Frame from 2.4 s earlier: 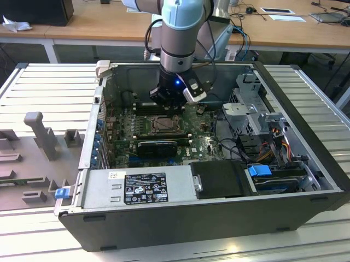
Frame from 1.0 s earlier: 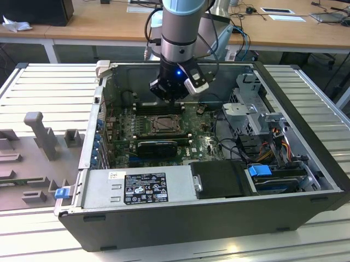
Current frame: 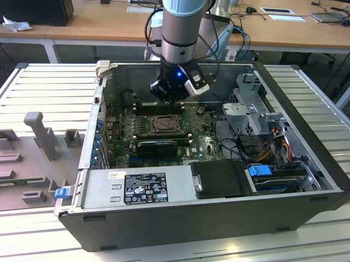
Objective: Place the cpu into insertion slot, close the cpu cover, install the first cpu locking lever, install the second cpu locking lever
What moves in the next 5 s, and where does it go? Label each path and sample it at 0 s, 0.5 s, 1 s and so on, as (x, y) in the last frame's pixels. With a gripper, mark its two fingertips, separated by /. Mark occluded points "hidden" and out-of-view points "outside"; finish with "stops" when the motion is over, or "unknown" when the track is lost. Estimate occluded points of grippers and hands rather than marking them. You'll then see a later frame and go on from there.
gripper: (171, 110)/(171, 110) (171, 111)/(171, 111) (172, 113)/(171, 113) (172, 113)/(172, 113) (172, 109)/(172, 109) (172, 110)/(172, 110) (172, 113)/(172, 113) (172, 115)/(172, 115) (172, 118)/(172, 118) (172, 121)/(172, 121) (172, 124)/(171, 124)

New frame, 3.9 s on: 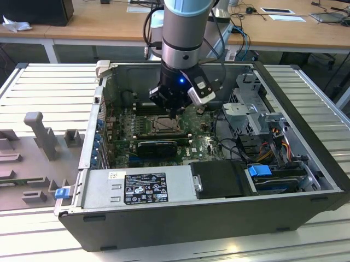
gripper: (172, 117)/(172, 117) (172, 120)/(172, 120) (172, 124)/(172, 124) (171, 126)/(171, 126) (162, 126)/(161, 126) (158, 128)/(158, 128) (158, 130)/(157, 130) (157, 129)/(156, 130) (155, 131)/(154, 131) (153, 131)/(153, 131) (152, 132)/(151, 132)

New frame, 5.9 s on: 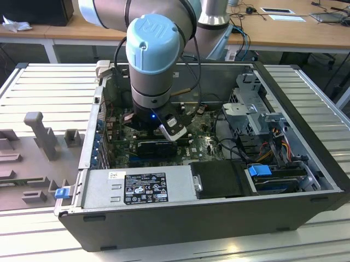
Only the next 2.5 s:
gripper: (150, 134)/(150, 134) (150, 133)/(150, 133) (150, 133)/(150, 133) (150, 131)/(150, 131) (150, 126)/(149, 126) (150, 123)/(149, 123)

